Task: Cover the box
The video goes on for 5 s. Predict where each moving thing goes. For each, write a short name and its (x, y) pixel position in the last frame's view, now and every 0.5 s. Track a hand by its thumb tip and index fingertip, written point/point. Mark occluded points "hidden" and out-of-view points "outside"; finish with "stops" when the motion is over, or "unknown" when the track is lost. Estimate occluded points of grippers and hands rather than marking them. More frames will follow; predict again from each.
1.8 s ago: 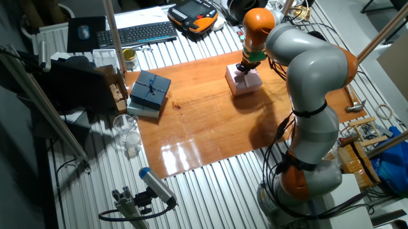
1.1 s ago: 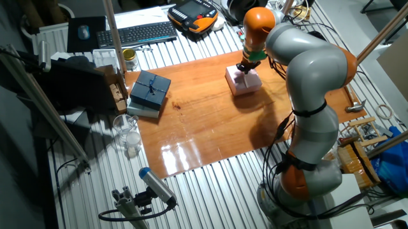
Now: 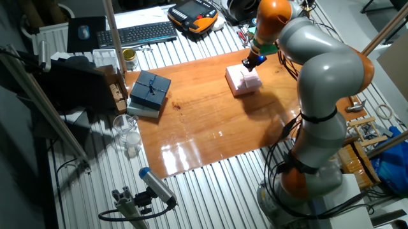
human hand: outside (140, 6)/(144, 6) (139, 10)/(143, 10) (147, 25)/(152, 27) (149, 29)/(154, 31) (148, 29)/(153, 32) (140, 30)/(146, 33) (137, 31)/(143, 35) (135, 31)/(141, 34) (133, 29)/(139, 31) (133, 25)/(139, 26)

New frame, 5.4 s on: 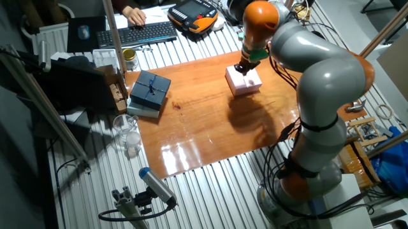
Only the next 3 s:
human hand: (134, 24)/(140, 25) (134, 24)/(140, 25) (133, 24)/(139, 25) (131, 24)/(137, 25) (130, 26)/(136, 27) (132, 29)/(140, 31) (136, 32)/(144, 36)

